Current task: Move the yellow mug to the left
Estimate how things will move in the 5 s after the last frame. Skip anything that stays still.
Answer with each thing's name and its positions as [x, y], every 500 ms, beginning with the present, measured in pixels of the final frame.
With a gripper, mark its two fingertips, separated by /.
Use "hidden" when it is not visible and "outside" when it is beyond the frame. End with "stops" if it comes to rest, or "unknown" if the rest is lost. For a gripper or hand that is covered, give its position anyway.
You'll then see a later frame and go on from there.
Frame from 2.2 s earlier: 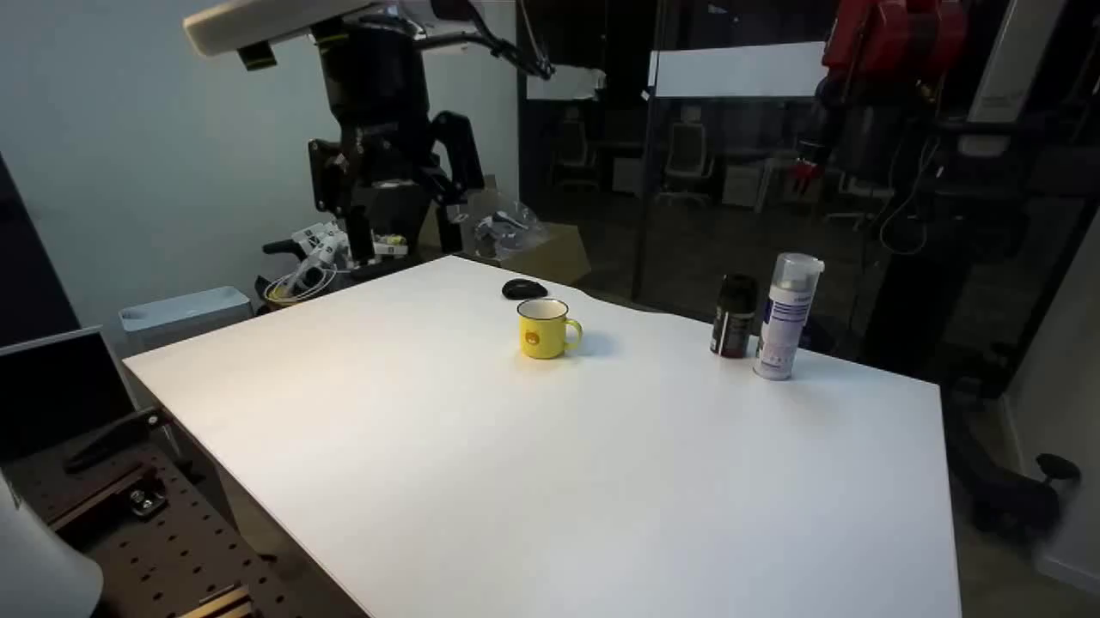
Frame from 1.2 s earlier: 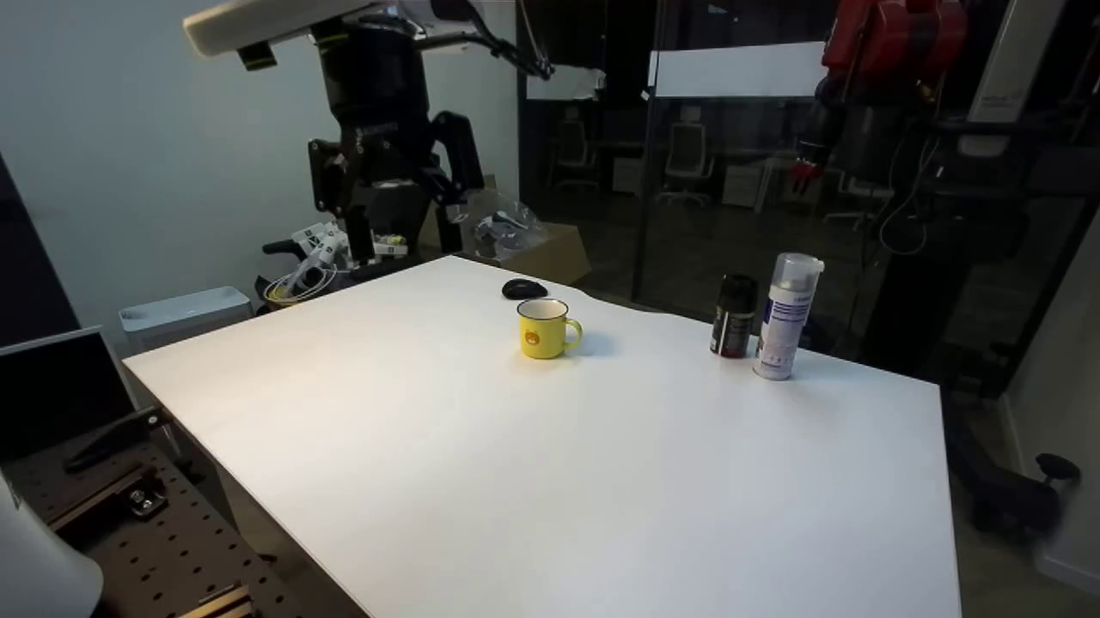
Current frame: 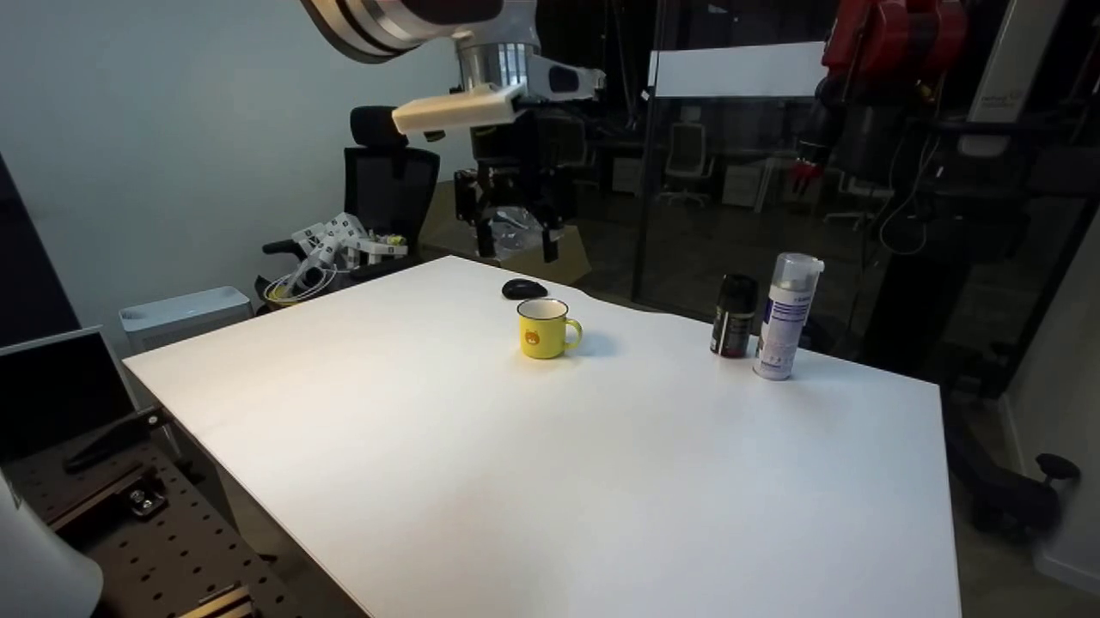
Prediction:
gripper: [551, 261]/[491, 257] [560, 258]/[510, 247] [568, 269]/[520, 258] [594, 278]/[550, 264] [603, 293]/[561, 279] [577, 309]/[534, 296] [584, 312]/[541, 300] [589, 326]/[549, 313] [599, 326]/[561, 314] [595, 309]/[559, 298] [594, 309]/[564, 300]

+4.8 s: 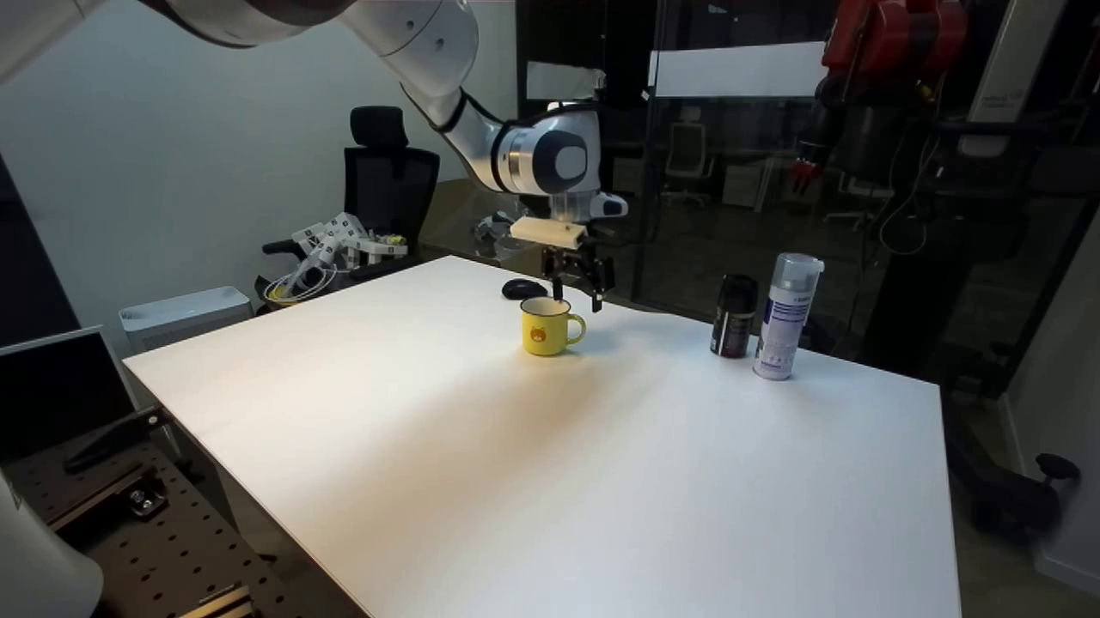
yellow mug: [548, 326] [547, 323] [545, 321] [543, 321] [543, 321] [543, 321] [543, 321] [547, 323] [544, 323] [530, 318] [507, 314]
gripper: [596, 309]/[561, 298] [587, 309]/[569, 303] [572, 311]/[571, 310] [573, 310]/[561, 307] [571, 301]/[541, 294] [569, 305]/[531, 297] [575, 313]/[539, 304] [577, 320]/[560, 315] [571, 317]/[566, 316] [555, 311]/[551, 310] [524, 306]/[519, 305]

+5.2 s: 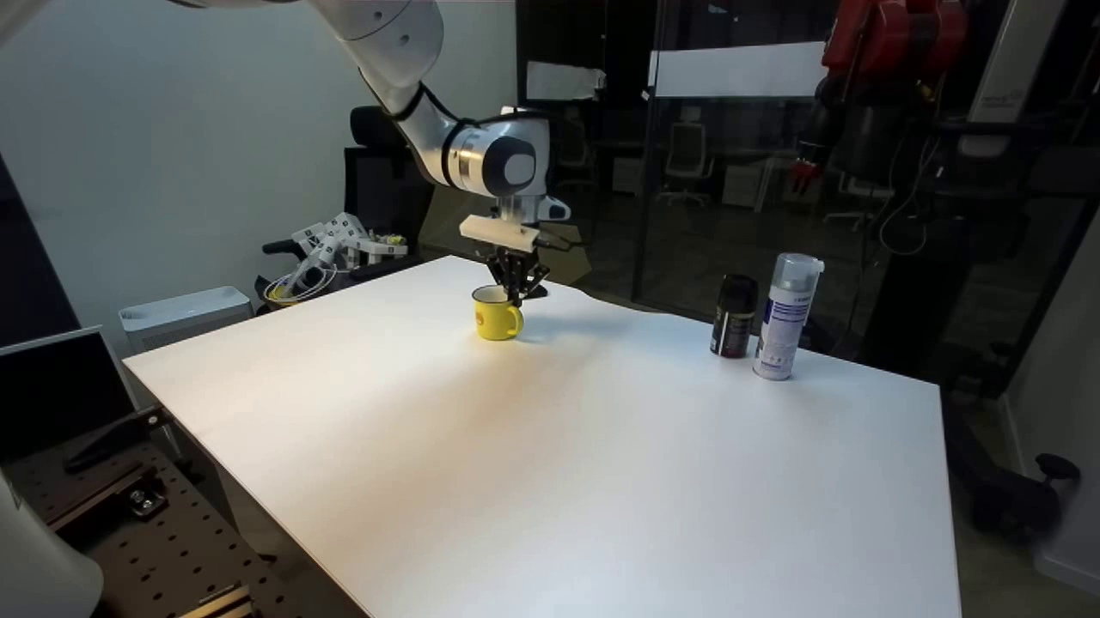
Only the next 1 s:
gripper: [518, 305]/[514, 304] [499, 308]/[493, 306] [509, 323]/[485, 314]

